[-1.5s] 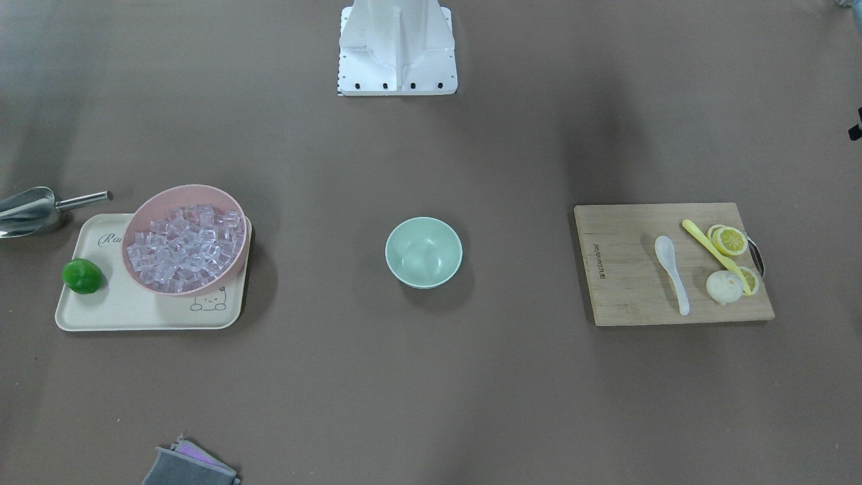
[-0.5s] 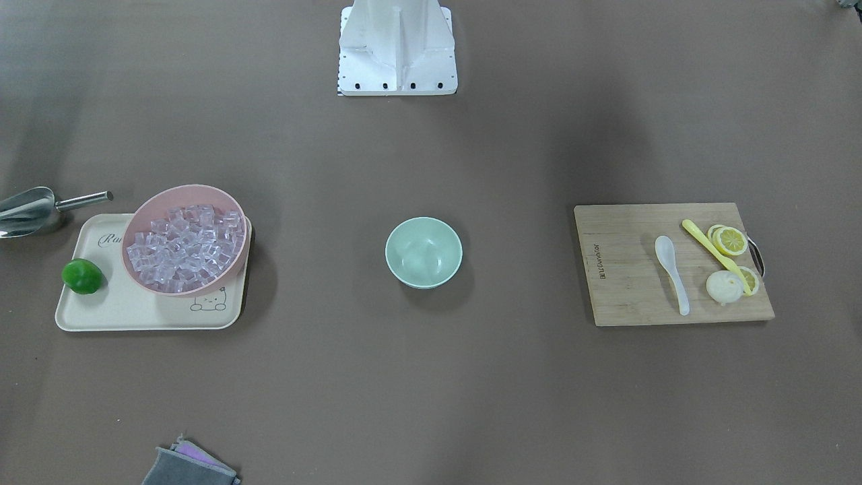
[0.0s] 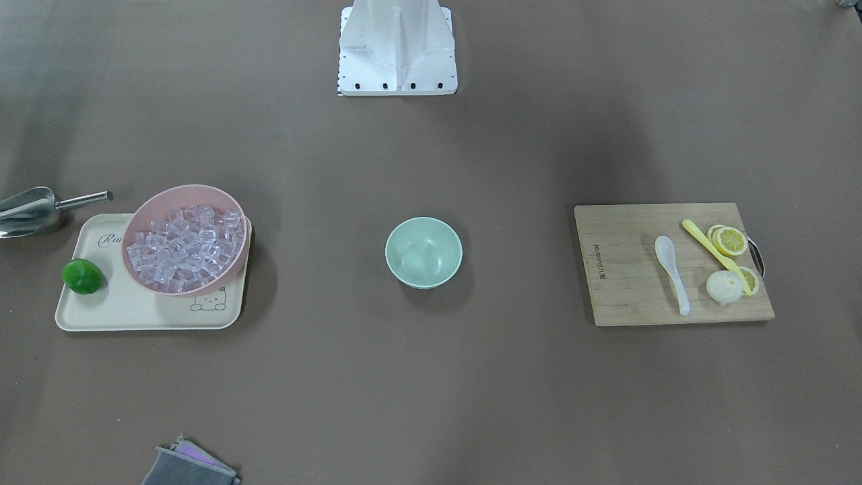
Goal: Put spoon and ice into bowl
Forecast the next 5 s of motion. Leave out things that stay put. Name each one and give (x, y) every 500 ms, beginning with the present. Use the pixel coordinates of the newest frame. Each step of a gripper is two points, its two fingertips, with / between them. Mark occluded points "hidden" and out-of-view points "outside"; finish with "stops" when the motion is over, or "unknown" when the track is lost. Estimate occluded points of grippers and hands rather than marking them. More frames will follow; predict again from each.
white spoon: (671, 271) (671, 271) (671, 271) (671, 271) (671, 271) (671, 271) (672, 271) (640, 268) (565, 262) (496, 254) (439, 249)
robot's left gripper: outside outside/(825, 187) (797, 240)/(746, 229) (729, 288)/(684, 282) (690, 296)/(655, 293) (690, 293)/(659, 291) (682, 295)/(667, 294) (669, 293)/(660, 292) (574, 285)/(567, 286) (477, 262)/(471, 264) (450, 268)/(443, 270)
robot's right gripper: outside outside outside outside outside outside outside outside outside outside (17, 187)/outside

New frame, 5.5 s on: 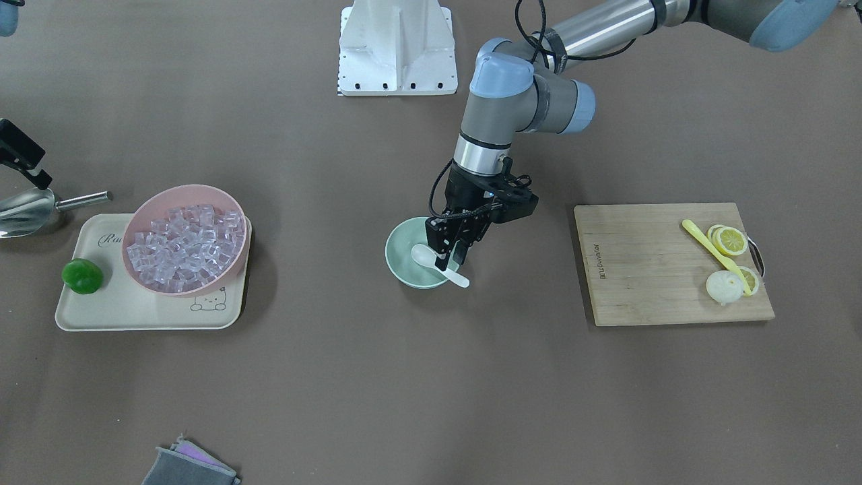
robot's left gripper: (452, 265)/(443, 268) (494, 214)/(446, 216) (596, 208)/(542, 201) (709, 218)/(652, 203) (727, 215)/(671, 200) (729, 216)/(672, 201) (729, 218)/(671, 202) (727, 219)/(669, 202) (722, 222)/(663, 204) stops
robot's right gripper: (44, 186)/outside (69, 178)/(10, 175) (138, 188)/(78, 181) (180, 199)/(127, 185) (208, 215)/(162, 198) (218, 226)/(185, 205) (221, 235)/(188, 207) (231, 237)/(205, 209) (241, 229)/(217, 203) (238, 226)/(221, 206) (236, 223)/(225, 212)

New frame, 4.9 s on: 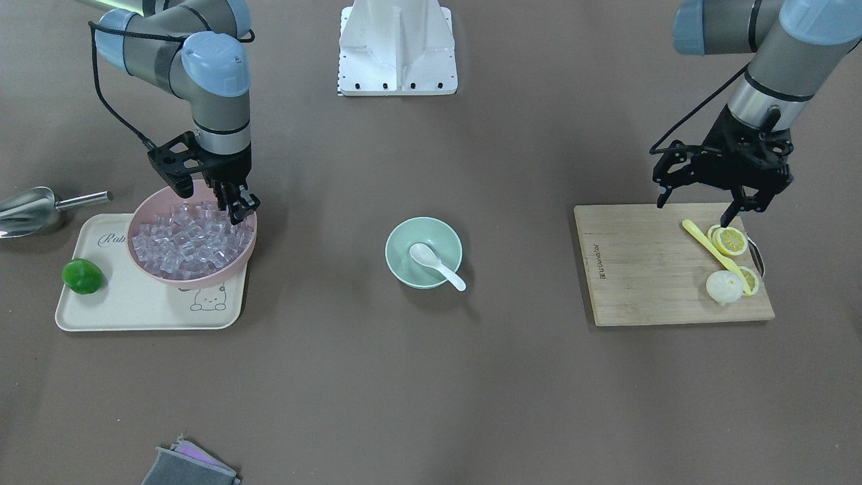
clear ice cube: (230, 213) (261, 201) (291, 190) (322, 178) (394, 202) (409, 229) (415, 249) stops
robot's left gripper: (719, 224)/(661, 206) (720, 227)/(662, 210) (720, 231)/(663, 215) (728, 224)/(672, 209) (748, 211)/(695, 198) (758, 212)/(705, 201) (763, 212)/(710, 203) (768, 206)/(718, 199) (853, 171)/(802, 163) outside outside
robot's right gripper: (236, 223)/(225, 212) (232, 219)/(220, 208) (249, 211)/(235, 201) (328, 194)/(312, 186) (402, 216)/(386, 208) (427, 255)/(411, 246) (444, 264)/(412, 243) (412, 250)/(364, 227) (303, 236)/(247, 225) (125, 215)/(56, 217) outside

